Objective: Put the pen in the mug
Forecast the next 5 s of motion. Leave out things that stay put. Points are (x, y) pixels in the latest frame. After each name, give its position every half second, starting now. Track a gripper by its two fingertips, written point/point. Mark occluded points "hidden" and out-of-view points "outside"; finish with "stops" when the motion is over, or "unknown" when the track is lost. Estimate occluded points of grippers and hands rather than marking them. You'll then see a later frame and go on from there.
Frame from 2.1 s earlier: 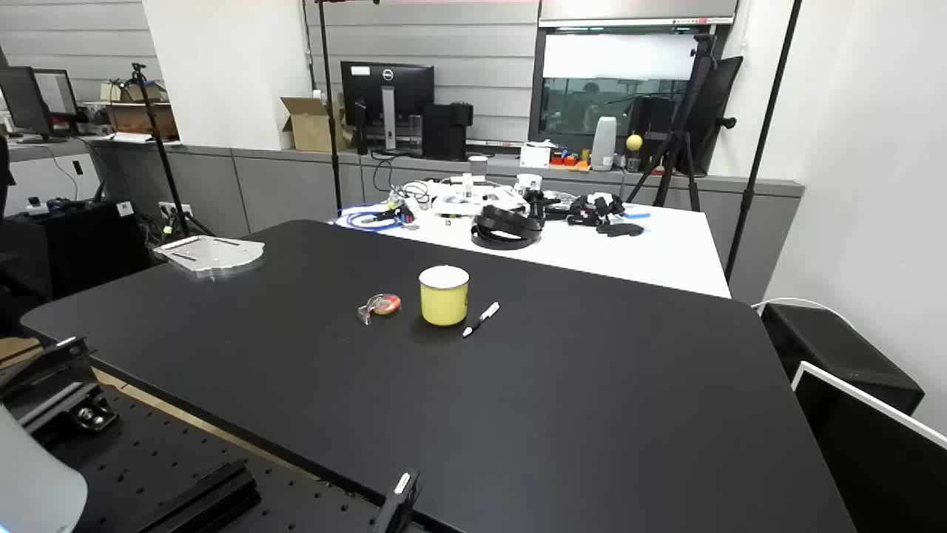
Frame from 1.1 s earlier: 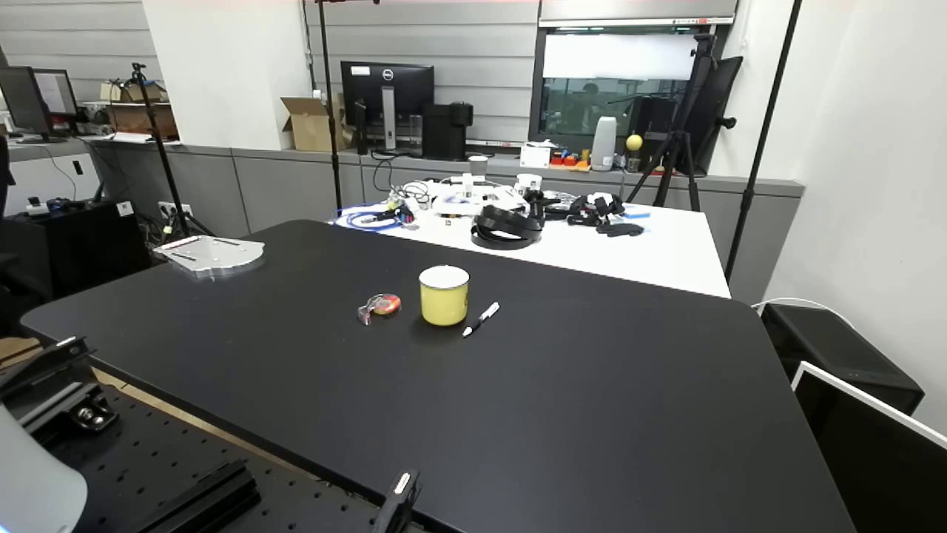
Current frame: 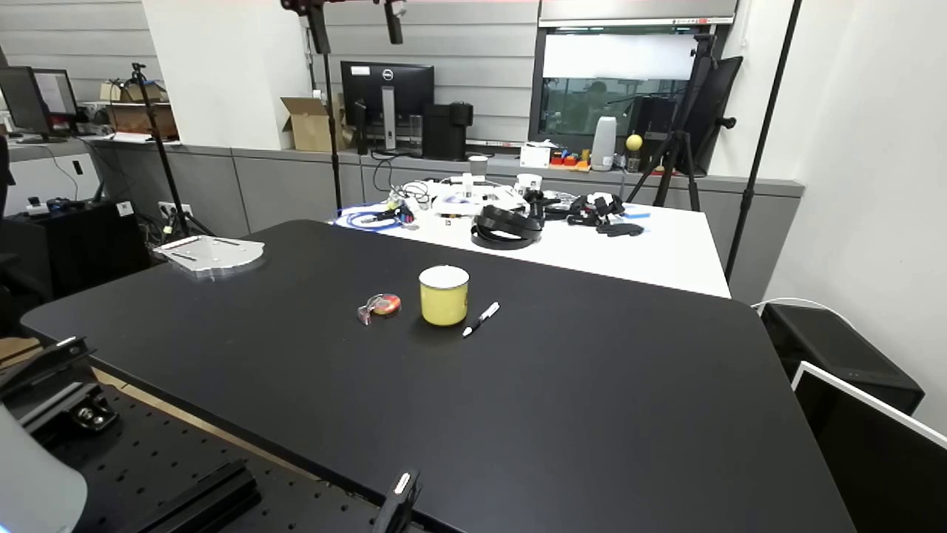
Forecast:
gripper: (395, 41)/(328, 51) (471, 81)/(415, 88) (508, 147)/(458, 150) (521, 204)/(474, 202) (528, 232)/(481, 228) (527, 231)/(479, 227) (526, 232)/(479, 227) (527, 253)/(480, 247) (530, 283)/(483, 275) (534, 300)/(488, 292) (533, 307)/(488, 299)

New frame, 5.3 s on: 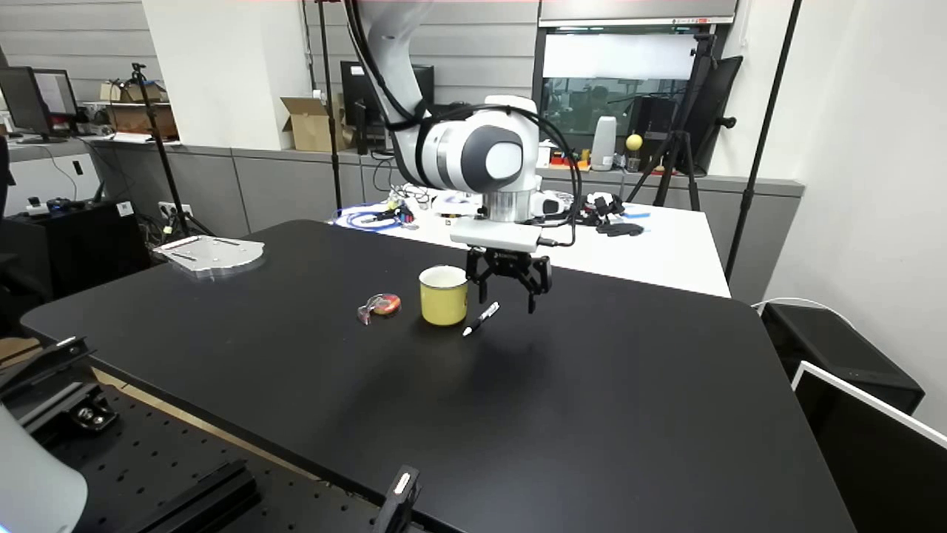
black and white pen: (481, 318) (481, 318) (481, 318) (481, 318) (481, 318) (481, 318) (488, 322) (495, 324) (484, 301) (473, 278) (452, 255)
gripper: (530, 309)/(486, 301) (530, 309)/(486, 301) (534, 314)/(490, 305) (532, 315)/(489, 307) (525, 314)/(482, 306) (518, 319)/(476, 311) (506, 325)/(483, 320) (500, 325)/(494, 323) (501, 314)/(496, 313) (479, 282)/(474, 280) (455, 256)/(450, 254)

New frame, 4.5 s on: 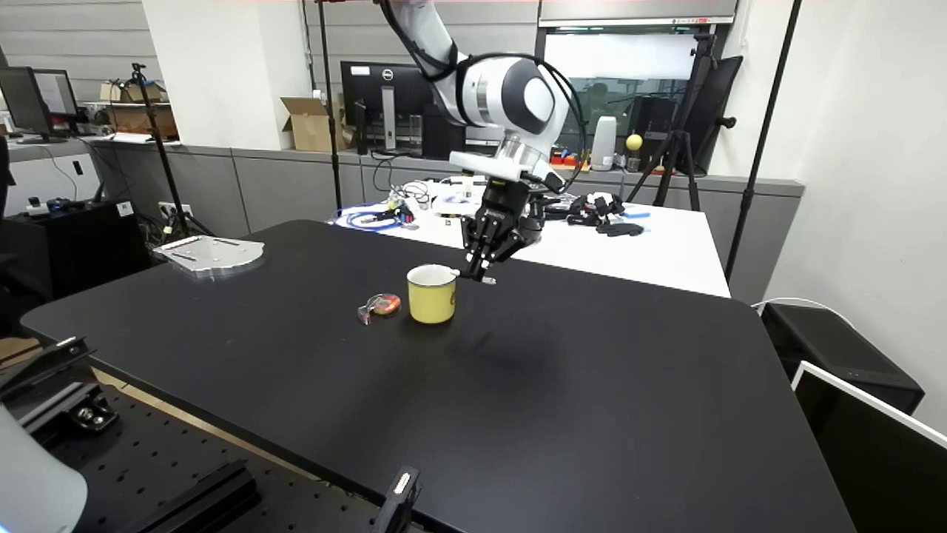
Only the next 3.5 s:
black and white pen: (472, 277) (451, 253) (428, 242) (416, 255) (426, 284) (430, 294) stops
gripper: (477, 280)/(472, 278) (453, 255)/(448, 253) (428, 245)/(424, 243) (413, 255)/(409, 253) (424, 275)/(412, 268) (448, 260)/(422, 245) (494, 226)/(465, 211) (506, 217)/(476, 201)

